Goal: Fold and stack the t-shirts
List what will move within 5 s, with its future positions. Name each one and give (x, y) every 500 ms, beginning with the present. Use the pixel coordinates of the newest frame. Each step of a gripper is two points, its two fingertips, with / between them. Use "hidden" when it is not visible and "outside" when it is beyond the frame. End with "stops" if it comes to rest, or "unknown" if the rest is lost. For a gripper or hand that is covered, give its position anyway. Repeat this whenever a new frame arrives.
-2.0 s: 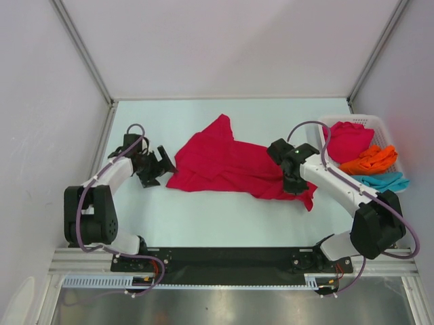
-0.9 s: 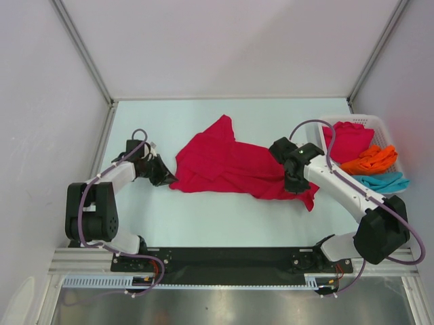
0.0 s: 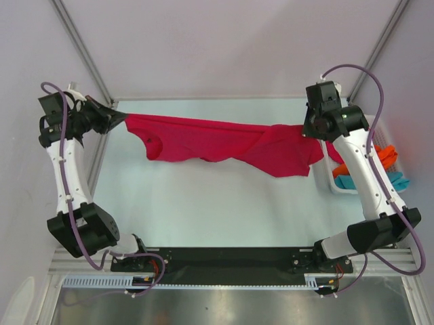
red t-shirt: (228, 142) (220, 139) (220, 148) (216, 134) (206, 103) (216, 145) (221, 159) (222, 167) (221, 172) (221, 177) (218, 180)
robot's left gripper: (126, 115)/(126, 115) (115, 112)/(115, 112) (110, 111)/(110, 111) (128, 87)/(128, 87) (118, 51)/(118, 51) (152, 132)/(152, 132) (152, 151)/(152, 151) (133, 160)/(133, 160) (135, 161)/(135, 161) (135, 164)/(135, 163) (129, 170)/(138, 152)
robot's right gripper: (312, 133)/(312, 133) (320, 127)/(320, 127) (334, 140)/(334, 140) (319, 113)/(319, 113) (320, 93)/(320, 93) (298, 160)/(298, 160) (284, 183)/(284, 183) (294, 193)/(294, 193) (291, 201)/(291, 201) (292, 210)/(292, 210) (284, 205)/(293, 206)

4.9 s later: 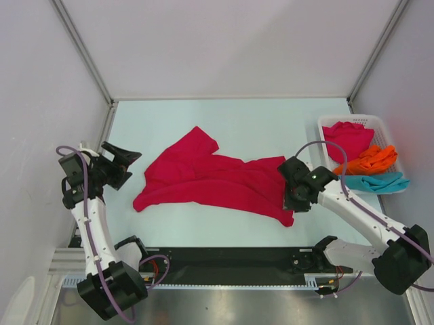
red t-shirt: (218, 180) (218, 180) (218, 180) (218, 180) (218, 180) (221, 176) (226, 172) stops
robot's left gripper: (131, 172)/(139, 154) (131, 160)/(139, 143) (134, 158)/(144, 143) (135, 159)/(144, 143) (135, 159)/(144, 143) (136, 160)/(145, 145) (135, 161)/(145, 145) (153, 135)/(165, 121) (181, 128)/(196, 120) (180, 141)/(196, 132) (181, 133)/(196, 124)
robot's right gripper: (287, 209)/(294, 210) (274, 177)/(283, 178) (271, 163)/(279, 164) (272, 167)/(279, 167) (274, 166)/(274, 166) (278, 148)/(278, 148) (285, 144)/(285, 144) (285, 140)/(285, 140) (283, 140)/(283, 140) stops

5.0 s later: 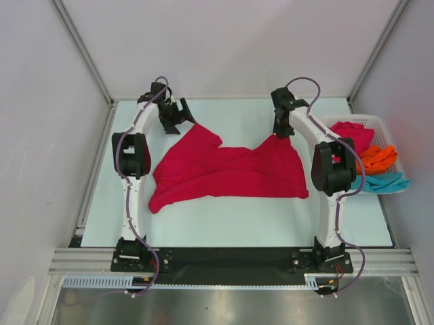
red t-shirt: (229, 169) (229, 169) (229, 170) (229, 169) (227, 163) (224, 159) (224, 163) (224, 168) stops
robot's left gripper: (181, 133)/(196, 123) (183, 135)/(197, 125) (195, 138)/(196, 138) (195, 137)/(195, 137) (182, 119)/(182, 119) (177, 128)/(177, 128) (174, 140)/(174, 140) (171, 150)/(171, 150) (171, 161)/(171, 161) (171, 170)/(171, 170) (168, 153)/(183, 143)
robot's right gripper: (282, 138)/(282, 138) (283, 139)/(283, 139) (284, 139)/(284, 139) (283, 140)/(283, 140) (288, 130)/(288, 130) (292, 146)/(292, 146) (293, 150)/(293, 150) (288, 166)/(288, 166) (287, 172)/(287, 172) (285, 172)/(289, 173) (280, 159)/(288, 160)

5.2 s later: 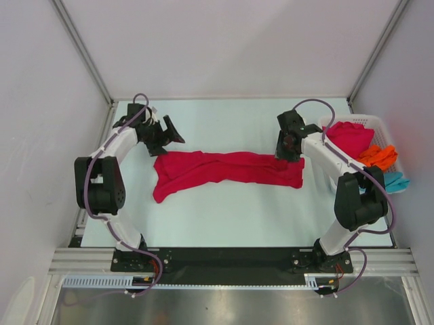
robot's left gripper: (168, 152)/(184, 142) (174, 174)/(190, 164) (187, 170)/(187, 170) (168, 150)/(179, 146) (142, 148)/(147, 146) (142, 151)/(149, 147) (156, 153)/(157, 151) (169, 159)/(171, 156) (169, 156)/(171, 153) (167, 153)/(170, 149) (169, 159)/(174, 154)
robot's right gripper: (280, 159)/(288, 161) (278, 161)/(284, 163) (277, 163)/(282, 164) (277, 163)/(282, 164) (277, 166)/(282, 167) (277, 166)/(281, 167) (277, 167)/(282, 168) stops

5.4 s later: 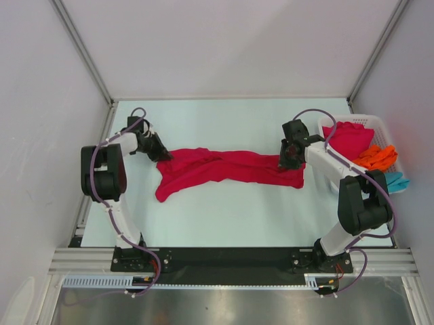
robot's left gripper: (173, 158)/(173, 158) (168, 145)/(168, 145) (164, 158)/(164, 158) (166, 175)/(166, 175) (170, 187)/(170, 187) (165, 189)/(177, 180) (164, 168)/(176, 158) (172, 179)/(184, 169) (179, 182)/(186, 176) (182, 180)/(182, 180) (185, 195)/(185, 195)

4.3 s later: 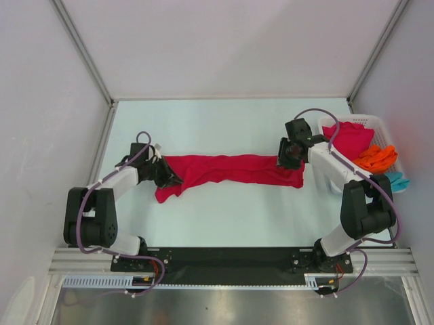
robot's left gripper: (183, 182)/(183, 182) (183, 185)/(183, 185) (184, 197)/(184, 197) (181, 202)/(185, 199) (180, 202)/(190, 195) (182, 201)/(191, 194) (182, 200)/(191, 193) (182, 200)/(191, 193) (182, 200)/(191, 193) (183, 198)/(192, 191) (184, 196)/(192, 190)
robot's right gripper: (278, 166)/(285, 168) (277, 166)/(284, 167) (276, 166)/(283, 167) (276, 167)/(285, 170) (288, 164)/(298, 166) (291, 170)/(302, 173) (289, 172)/(300, 175) (289, 172)/(299, 175) (294, 175)/(294, 175) (305, 177)/(305, 177) (303, 191)/(308, 193)

